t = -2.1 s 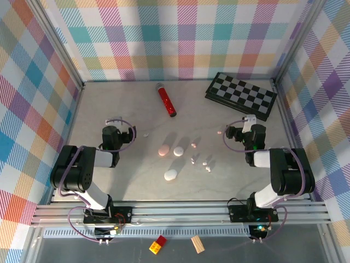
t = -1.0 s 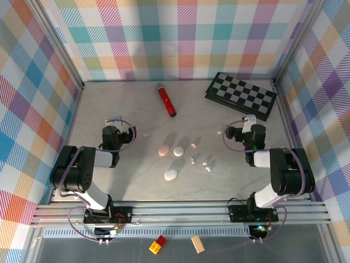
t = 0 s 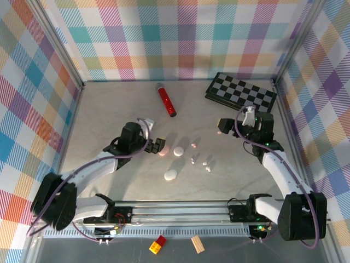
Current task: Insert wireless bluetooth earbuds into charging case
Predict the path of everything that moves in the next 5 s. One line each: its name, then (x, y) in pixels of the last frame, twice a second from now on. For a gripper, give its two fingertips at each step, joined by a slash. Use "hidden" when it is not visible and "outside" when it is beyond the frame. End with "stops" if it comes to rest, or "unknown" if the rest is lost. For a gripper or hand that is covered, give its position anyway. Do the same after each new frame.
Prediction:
pink earbud charging case: (164, 150) (164, 150) (170, 146) (177, 142) (184, 138) (187, 139) (189, 141) (191, 137) (194, 131) (196, 125) (197, 124)
robot's left gripper: (147, 130)/(163, 140) (156, 142)/(170, 151) (159, 148)/(168, 154) (163, 148)/(169, 152) (183, 137)/(188, 143) (191, 138)/(194, 145) (191, 141)/(194, 148) (190, 138)/(195, 150) (183, 125)/(196, 139) (188, 123)/(199, 139) (195, 119)/(204, 135)
robot's right gripper: (221, 120)/(235, 122) (212, 126)/(225, 128) (210, 127)/(224, 129) (212, 126)/(225, 131) (203, 131)/(212, 139) (194, 139)/(198, 143) (193, 138)/(197, 141) (194, 137)/(196, 139) (199, 125)/(199, 128) (202, 120)/(202, 123) (203, 120)/(203, 123)

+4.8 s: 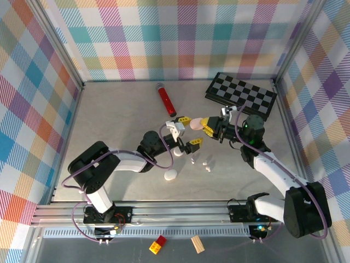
pink earbud charging case: (197, 124) (197, 124) (198, 125) (199, 126) (196, 128) (191, 133) stops
robot's left gripper: (194, 120)/(203, 138) (197, 121)/(203, 134) (198, 123)/(203, 133) (199, 124)/(203, 132) (197, 126)/(200, 133) (191, 133)/(193, 139) (191, 134)/(193, 141) stops
robot's right gripper: (203, 119)/(202, 122) (203, 120)/(203, 122) (203, 121)/(203, 124) (204, 121)/(203, 125) (208, 113)/(213, 121) (196, 129)/(211, 120) (189, 135)/(202, 121) (189, 134)/(203, 120) (193, 137)/(205, 120) (191, 132)/(205, 115) (192, 126)/(208, 110)

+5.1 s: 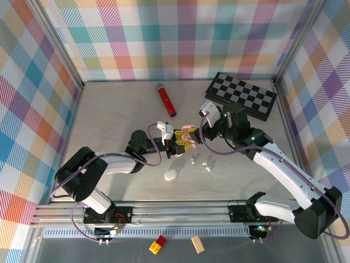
pink earbud charging case: (189, 133) (188, 133) (182, 130) (177, 128) (176, 128) (176, 128) (176, 128) (175, 129) (170, 130) (166, 131) (162, 132)
robot's left gripper: (191, 136)/(192, 143) (190, 136)/(191, 143) (183, 132)/(185, 138) (179, 130)/(181, 135) (176, 130)/(179, 135) (176, 130)/(179, 136) (176, 130)/(179, 136) (175, 131)/(178, 137) (174, 131)/(177, 137) (165, 133)/(168, 139) (160, 135)/(164, 140)
robot's right gripper: (192, 126)/(207, 111) (190, 131)/(204, 115) (212, 117)/(229, 109) (211, 122)/(225, 124) (210, 121)/(225, 126) (210, 121)/(224, 127) (210, 122)/(224, 128) (209, 126)/(222, 132) (211, 129)/(225, 134) (216, 129)/(230, 126) (218, 132)/(225, 128)

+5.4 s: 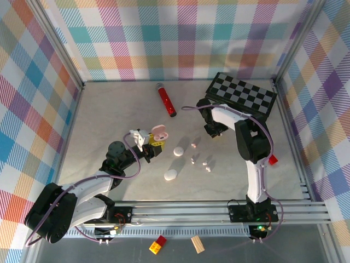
pink earbud charging case: (160, 133) (161, 133) (162, 133) (165, 132) (168, 130) (170, 129) (171, 129) (171, 129) stops
pink earbud: (219, 134) (220, 134) (219, 135) (212, 139) (205, 136) (195, 137) (189, 137) (184, 136) (178, 135) (175, 135) (174, 135)
robot's left gripper: (160, 135)/(164, 140) (161, 136)/(164, 141) (162, 135)/(166, 140) (166, 135)/(169, 140) (168, 133)/(171, 138) (171, 130)/(174, 135) (171, 130)/(174, 136) (172, 131)/(174, 137) stops
robot's right gripper: (219, 132)/(225, 128) (219, 132)/(222, 130) (218, 133)/(220, 131) (211, 135)/(213, 135) (204, 132)/(207, 132) (194, 133)/(196, 133) (191, 131)/(194, 131) (184, 131)/(187, 131) (176, 129)/(179, 128) stops

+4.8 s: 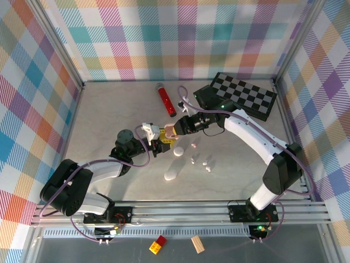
pink earbud charging case: (172, 131) (172, 131) (170, 129) (168, 128) (167, 128) (167, 127) (165, 126) (157, 124) (152, 122) (147, 120) (138, 118)
pink earbud: (174, 135) (174, 134) (173, 131) (172, 130) (171, 129) (171, 129) (168, 128) (161, 126) (157, 124) (152, 121) (142, 119)
robot's left gripper: (173, 133)/(175, 139) (173, 133)/(175, 139) (170, 130)/(173, 136) (168, 129)/(171, 135) (168, 130)/(171, 136) (168, 130)/(171, 136) (165, 129)/(168, 134) (155, 125)/(159, 130) (155, 125)/(159, 130) (148, 123)/(152, 127) (137, 119)/(142, 123)
robot's right gripper: (175, 130)/(178, 129) (177, 130)/(183, 128) (200, 129)/(207, 130) (196, 136)/(202, 138) (191, 135)/(196, 137) (189, 142)/(195, 144) (189, 148)/(194, 149) (190, 145)/(196, 145) (187, 144)/(193, 143) (187, 147)/(193, 147) (189, 149)/(196, 147)

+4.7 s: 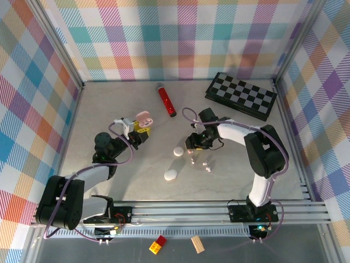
pink earbud charging case: (144, 119) (134, 117) (128, 115) (124, 114) (125, 114) (141, 118) (161, 122) (171, 124) stops
pink earbud: (149, 121) (138, 118) (132, 116) (129, 114) (129, 115) (145, 119) (165, 123) hidden hidden hidden hidden
pink earbud: (190, 151) hidden hidden hidden hidden (191, 140) hidden hidden hidden hidden hidden
robot's left gripper: (145, 122)/(149, 126) (133, 119)/(138, 122) (125, 117)/(130, 119) (124, 117)/(130, 119) (125, 117)/(131, 119) (139, 120)/(144, 124) (165, 126)/(169, 131) (174, 126)/(178, 132) stops
robot's right gripper: (188, 147)/(194, 146) (189, 150)/(196, 147) (188, 150)/(193, 146) (188, 149)/(192, 145) (189, 149)/(191, 147) (187, 139)/(190, 138) (179, 124)/(182, 123) (171, 124)/(174, 124) (170, 124)/(172, 123) stops

